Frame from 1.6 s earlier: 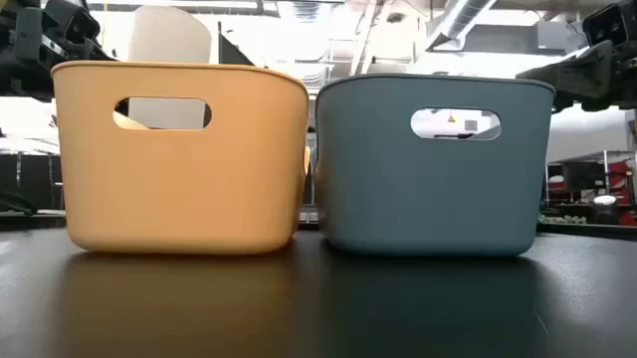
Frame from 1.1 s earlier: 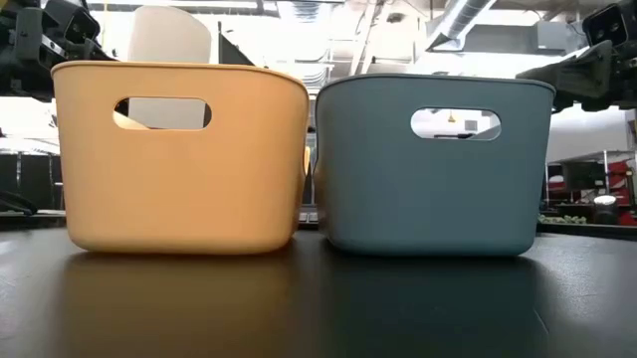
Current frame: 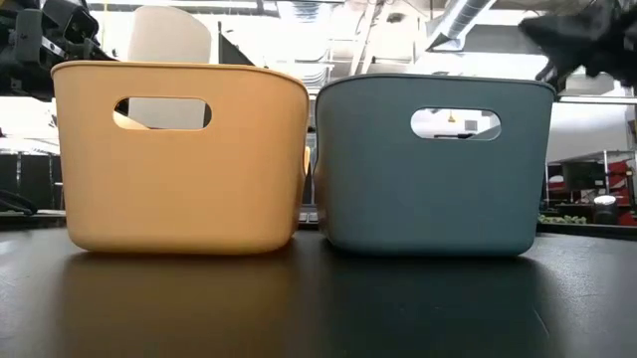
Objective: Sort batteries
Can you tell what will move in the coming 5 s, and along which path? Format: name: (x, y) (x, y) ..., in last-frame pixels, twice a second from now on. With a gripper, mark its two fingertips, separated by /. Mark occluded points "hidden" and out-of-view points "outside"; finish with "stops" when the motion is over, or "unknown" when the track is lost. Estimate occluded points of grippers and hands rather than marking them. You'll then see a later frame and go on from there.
left gripper: (121, 99)/(139, 103) (131, 98)/(151, 100) (139, 98)/(160, 98) (142, 99)/(164, 98) stops
right gripper: (520, 24)/(535, 79) outside outside outside outside outside outside outside outside outside (605, 82)/(611, 77)

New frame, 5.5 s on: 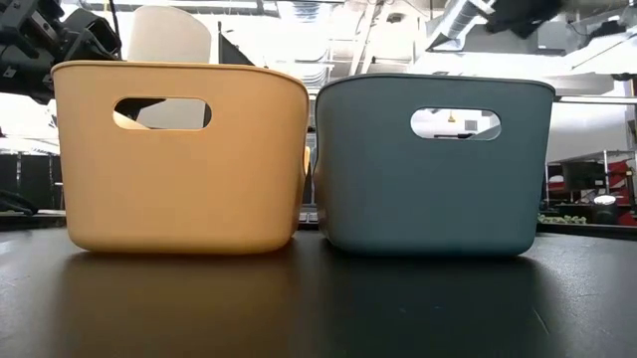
dark battery: hidden hidden hidden hidden hidden hidden hidden hidden hidden (544, 21) (397, 20)
left gripper: (144, 94)/(166, 97) (145, 87)/(166, 93) (143, 36)/(162, 60) (145, 35)/(164, 60) (147, 38)/(165, 62) (148, 38)/(165, 62) (148, 38)/(165, 62) stops
right gripper: (487, 27)/(494, 22) (430, 72)/(446, 28) (565, 50)/(539, 13) outside outside outside outside outside outside (541, 28)/(548, 18) (379, 25)/(390, 17)

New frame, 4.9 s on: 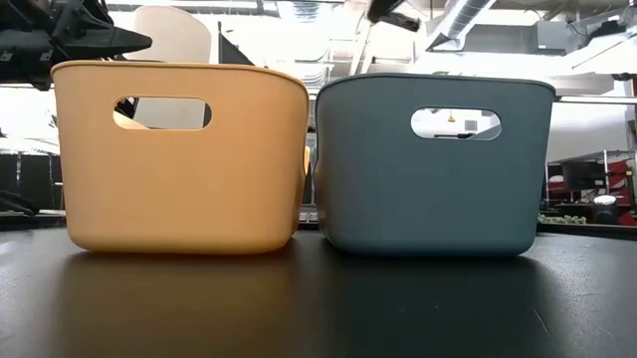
left gripper: (151, 42)/(167, 66) (151, 42)/(167, 66) (152, 38)/(168, 60) (152, 38)/(169, 60) (152, 38)/(169, 60) (152, 37)/(169, 59) (152, 37)/(169, 59) (152, 37)/(169, 59) (152, 37)/(169, 59) (152, 37)/(169, 59) (131, 22)/(156, 49)
right gripper: (371, 20)/(383, 12) (409, 44)/(415, 40) (614, 57)/(627, 30) outside outside outside outside outside outside (394, 64)/(410, 63) outside

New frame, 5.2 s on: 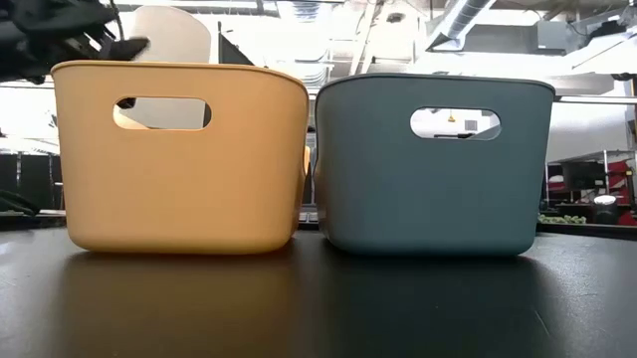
left gripper: (116, 13)/(147, 42) (116, 19)/(155, 23) (115, 60)/(161, 30) (28, 124)/(85, 68) outside outside outside outside outside outside outside

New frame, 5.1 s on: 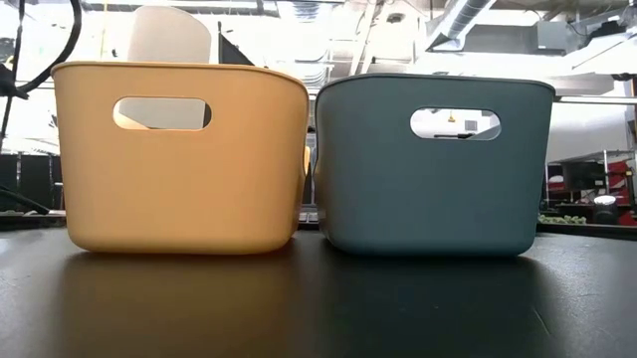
copper and black battery: hidden hidden hidden hidden (21, 255) (52, 255) (83, 255) (111, 255) stops
dark battery: hidden (15, 136) (171, 65) hidden hidden hidden hidden hidden hidden hidden hidden
left gripper: outside (0, 142)/(5, 134) (151, 68)/(149, 32) outside outside outside outside outside outside outside outside

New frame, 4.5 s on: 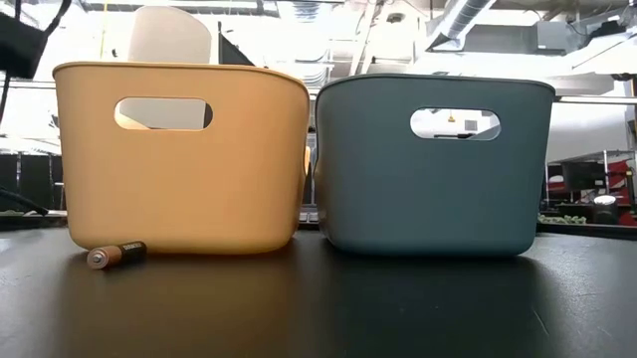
left gripper: outside outside (179, 68)/(198, 54) outside outside (80, 99)/(90, 85) (41, 201)/(52, 185) (41, 288)/(54, 271) (76, 288)/(103, 267) (77, 283)/(117, 257) (76, 275)/(115, 257)

